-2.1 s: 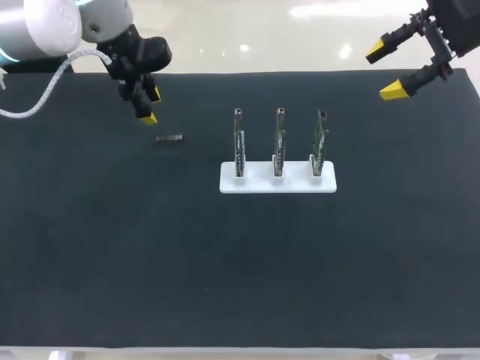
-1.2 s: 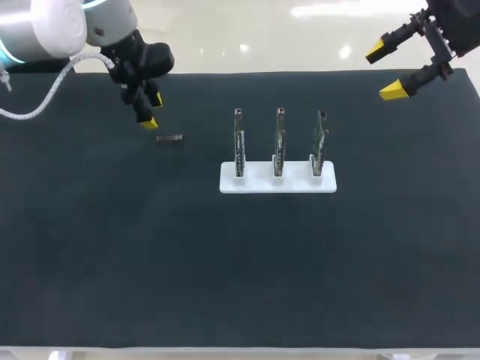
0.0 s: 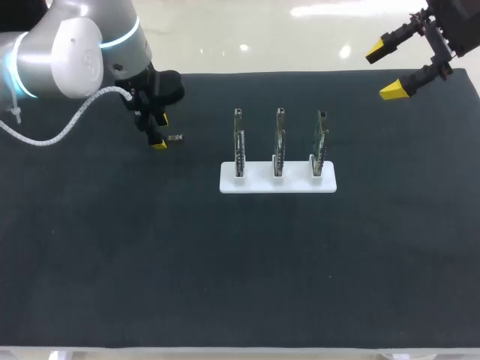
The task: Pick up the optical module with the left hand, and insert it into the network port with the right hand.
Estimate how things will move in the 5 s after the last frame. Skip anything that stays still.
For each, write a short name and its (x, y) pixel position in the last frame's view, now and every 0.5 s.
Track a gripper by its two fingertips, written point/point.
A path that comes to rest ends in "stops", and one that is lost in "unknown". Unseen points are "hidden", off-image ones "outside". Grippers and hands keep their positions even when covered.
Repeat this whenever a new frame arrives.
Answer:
small metal optical module: (169, 138) (169, 138) (170, 137) (170, 129) (168, 110) (168, 97) (170, 107) (176, 107) (207, 96) (239, 84) (264, 75)
robot's left gripper: (163, 122)/(161, 151) (163, 125)/(161, 151) (162, 130)/(160, 149) (163, 129)/(162, 141) (164, 103)/(161, 113) (161, 102)/(157, 111) (163, 114)/(161, 123) (159, 117)/(159, 128) (194, 103)/(193, 113) (234, 92)/(233, 104) (263, 85)/(262, 98)

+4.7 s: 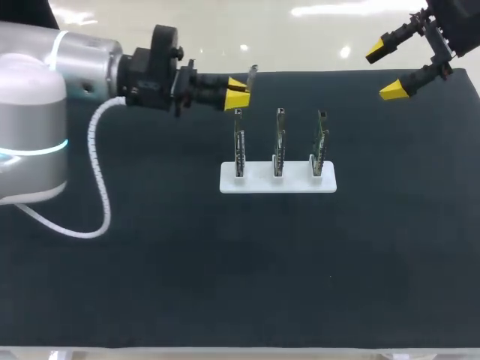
small metal optical module: (251, 79) (270, 76) (284, 80) (292, 84) stops
robot's left gripper: (248, 90)/(247, 102) (268, 85)/(268, 99) (285, 89)/(285, 103) (290, 91)/(290, 105) stops
robot's right gripper: (382, 95)/(369, 61) (382, 95)/(369, 61) (382, 95)/(369, 61) (382, 95)/(369, 61) (378, 93)/(366, 60) (327, 86)/(324, 57) (315, 91)/(316, 57) (299, 93)/(301, 60) (294, 84)/(296, 67) (291, 83)/(293, 69) (290, 81)/(291, 75)

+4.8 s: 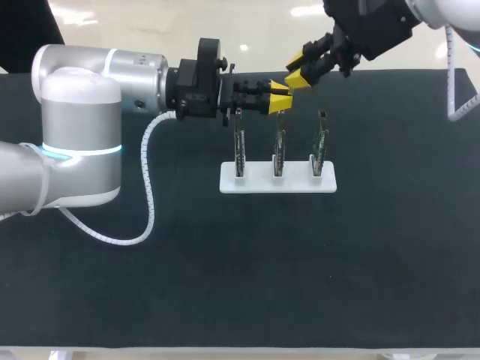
small metal optical module: (293, 83) (293, 85) (292, 85) (292, 84) (293, 83) (293, 82) (305, 87) (327, 89) (324, 92) (323, 96) (323, 98)
robot's left gripper: (291, 90)/(291, 104) (290, 89)/(291, 106) (291, 81)/(291, 114) (252, 71)/(254, 103) (216, 51)/(215, 84) (211, 48)/(204, 79) stops
robot's right gripper: (290, 83)/(292, 72) (290, 82)/(291, 76) (291, 81)/(291, 76) (290, 79)/(291, 74) (290, 77)/(291, 72) (290, 76)/(291, 70) (302, 82)/(302, 76) (326, 84)/(324, 79) (322, 89)/(321, 84) stops

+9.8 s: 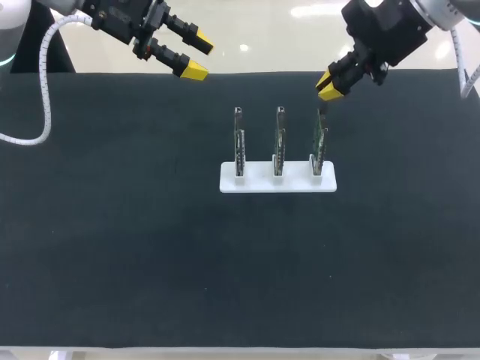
small metal optical module: (324, 102) (323, 104) (325, 106) (325, 106) (325, 106) (323, 113) (322, 117) (322, 121) stops
robot's right gripper: (322, 96)/(321, 91) (321, 98)/(320, 93) (323, 109)/(319, 86) (326, 99)/(324, 88) (326, 91)/(326, 91) (323, 97)/(323, 97) (323, 103)/(323, 102) (322, 106)/(322, 106) (321, 107)/(321, 106) (322, 101)/(322, 101) (333, 78)/(333, 78)

